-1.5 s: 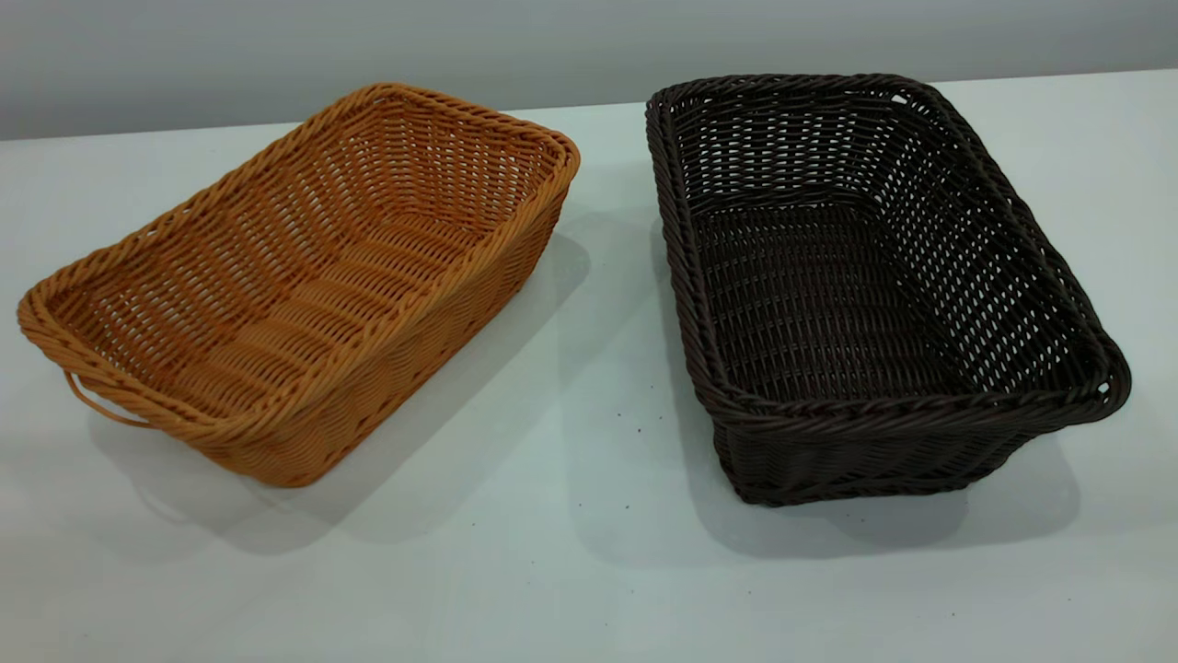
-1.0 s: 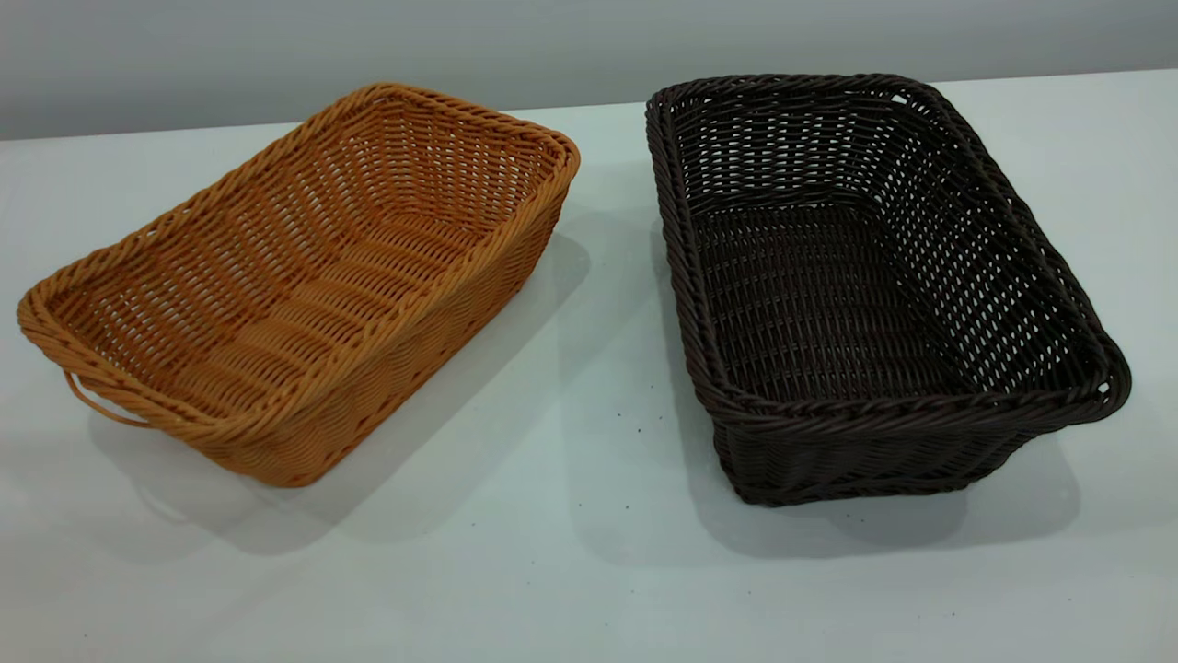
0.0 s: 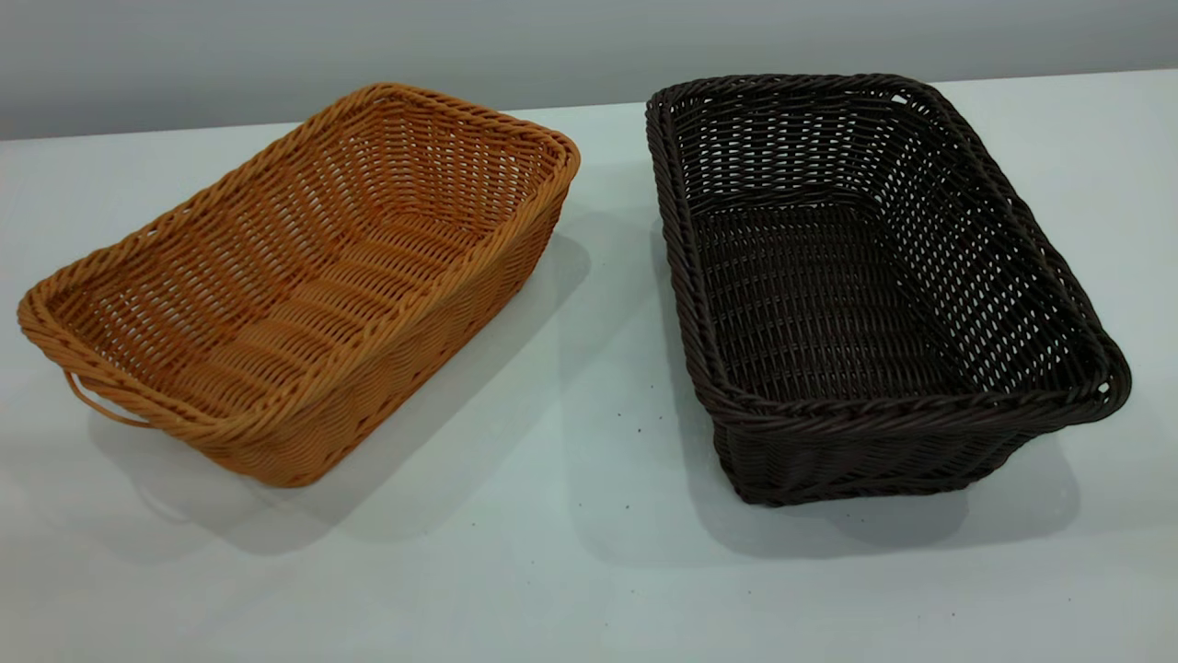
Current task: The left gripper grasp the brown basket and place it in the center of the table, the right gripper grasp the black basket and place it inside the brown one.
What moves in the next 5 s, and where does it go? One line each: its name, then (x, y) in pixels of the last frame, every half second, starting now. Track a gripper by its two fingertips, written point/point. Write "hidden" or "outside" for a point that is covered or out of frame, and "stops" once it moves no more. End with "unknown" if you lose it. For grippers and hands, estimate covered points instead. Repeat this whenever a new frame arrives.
robot's left gripper: outside outside outside outside outside outside outside outside/(3, 51) stops
robot's right gripper: outside outside outside outside outside (1122, 116)/(1161, 255) (889, 323)/(943, 438) (808, 408)/(864, 514) (734, 370)/(780, 469) (722, 387)/(766, 491) (776, 431)/(823, 533)

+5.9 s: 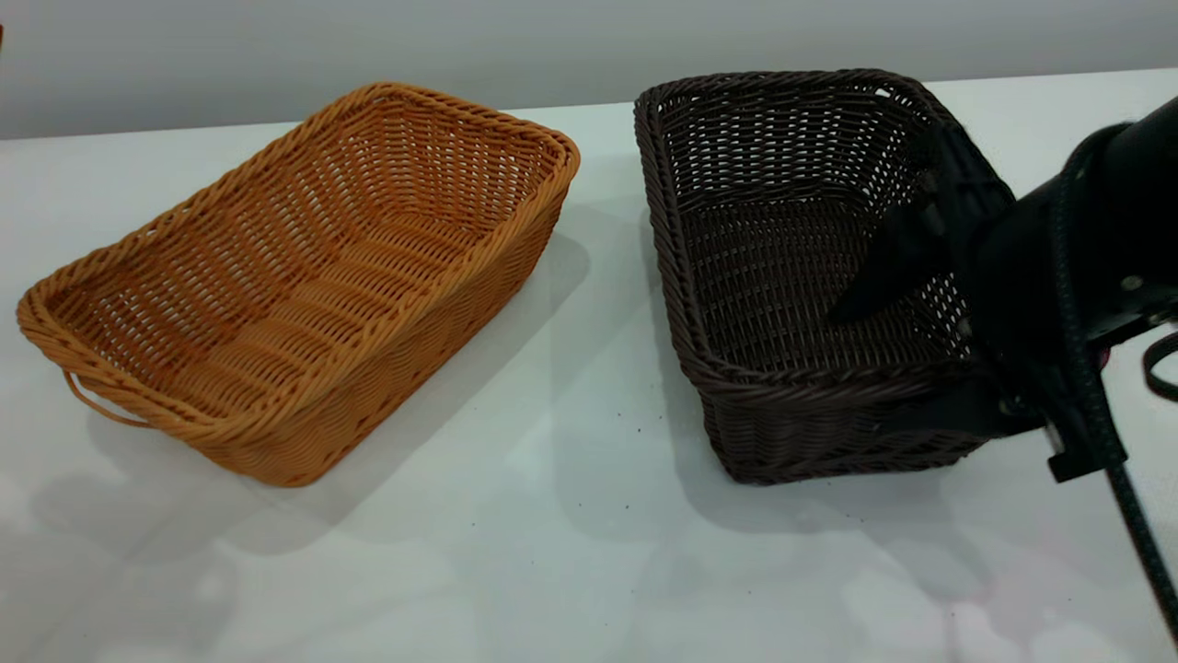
brown wicker basket: (309, 284) (309, 284) (309, 284) (308, 284) (300, 284) (298, 284) (298, 284) (299, 282) (301, 281) (344, 294) (425, 322)
black wicker basket: (852, 274) (856, 274) (860, 275) (858, 278) (829, 285) (901, 208) (877, 93) (847, 43) (831, 14) (809, 0) (781, 0)
robot's left gripper: outside/(5, 58) outside/(7, 64) outside/(7, 63) outside/(12, 67) (5, 117)/(71, 111) (161, 217)/(218, 216) (309, 224)/(363, 236) (370, 249)/(422, 263) (442, 276)/(492, 296) (443, 292)/(491, 314) (433, 325)/(466, 342)
robot's right gripper: (795, 379)/(836, 467) (823, 465)/(863, 549) (842, 471)/(872, 534) (872, 483)/(885, 509) (883, 485)/(895, 504) (981, 390)/(992, 409) (949, 263)/(962, 281) (894, 116)/(906, 133) (890, 97)/(902, 114) stops

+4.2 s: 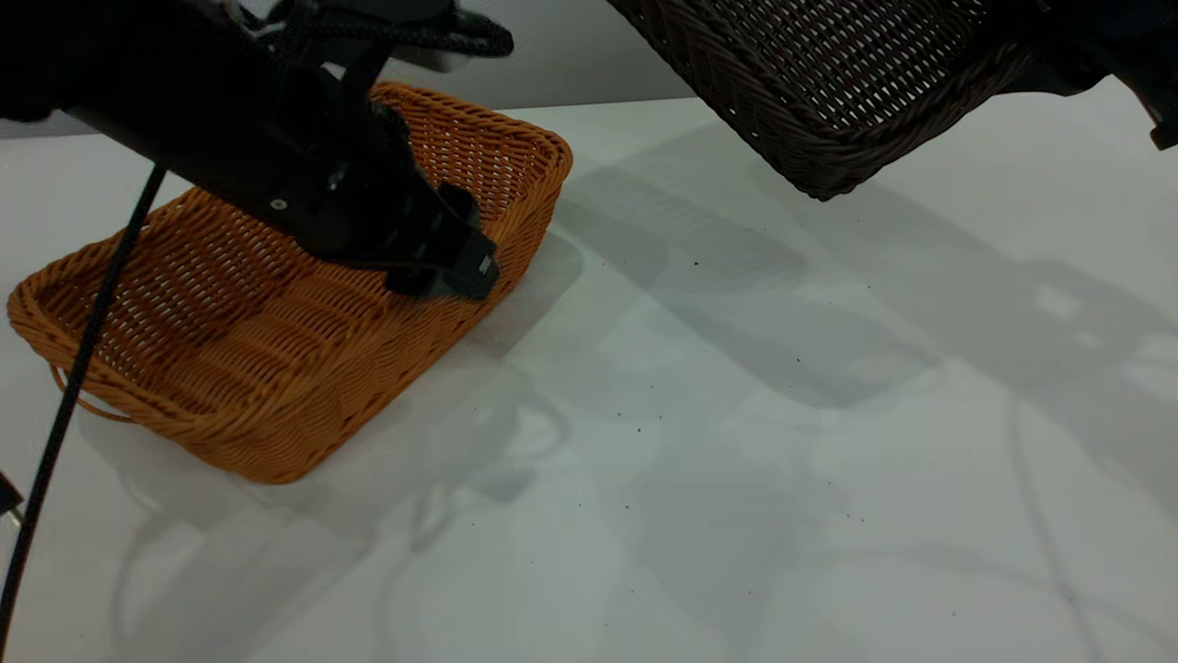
brown wicker basket: (302, 280) (383, 308) (464, 336) (545, 364) (562, 373) (577, 382) (591, 392) stops
black wicker basket: (823, 0) (795, 0) (768, 0) (741, 0) (726, 0) (711, 0) (697, 0) (633, 8) (607, 85) (550, 194) (542, 170)
robot's left gripper: (444, 265)/(494, 286) (433, 300)/(482, 322) (467, 349)/(477, 357) (598, 507)/(603, 520) (637, 533)/(640, 549) (634, 521)/(644, 560) (659, 397)/(692, 492) outside outside stops
robot's right gripper: (889, 100)/(900, 117) (891, 102)/(903, 118) (891, 90)/(904, 106) (822, 5)/(835, 20) (812, 40)/(827, 53) (810, 40)/(825, 54) (808, 41)/(822, 55) outside (825, 94)/(844, 105) (759, 250)/(777, 258) (737, 202)/(755, 209)

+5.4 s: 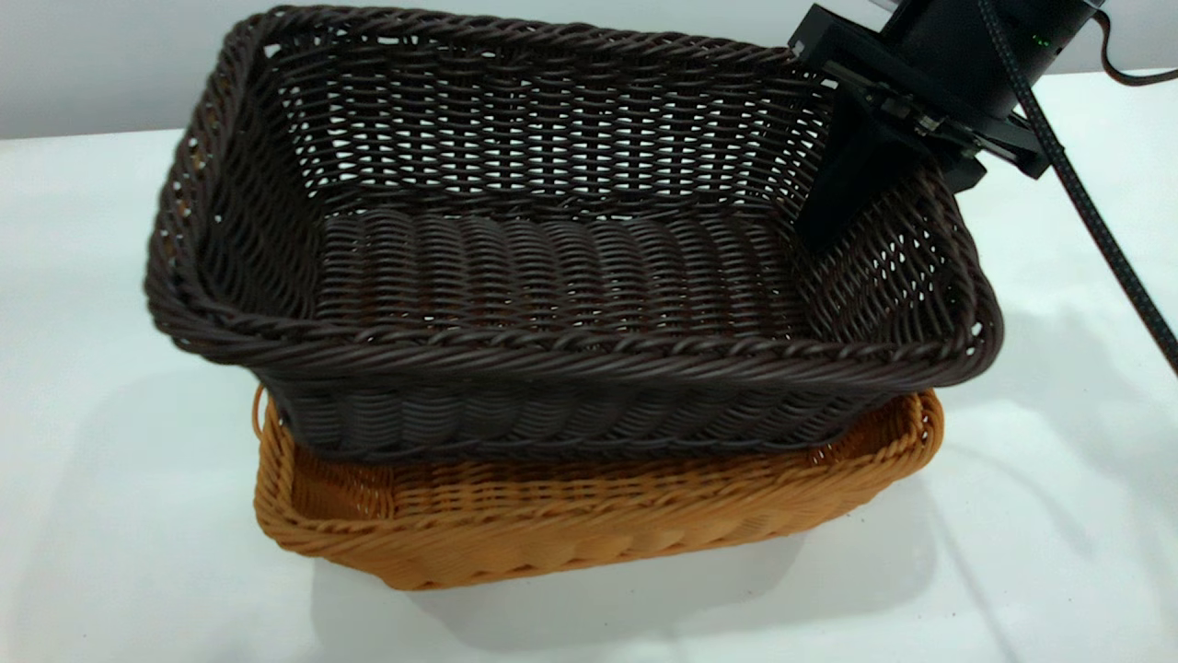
black wicker basket: (567, 243) (579, 280) (590, 310) (603, 327) (615, 324) stops
robot's right gripper: (745, 276)/(762, 282) (754, 316)/(771, 321) (753, 314)/(770, 319) (716, 305)/(785, 327) (718, 277)/(795, 303) (752, 236)/(827, 248) (775, 247)/(852, 256) (751, 113)/(825, 123) (784, 64)/(812, 68) outside outside

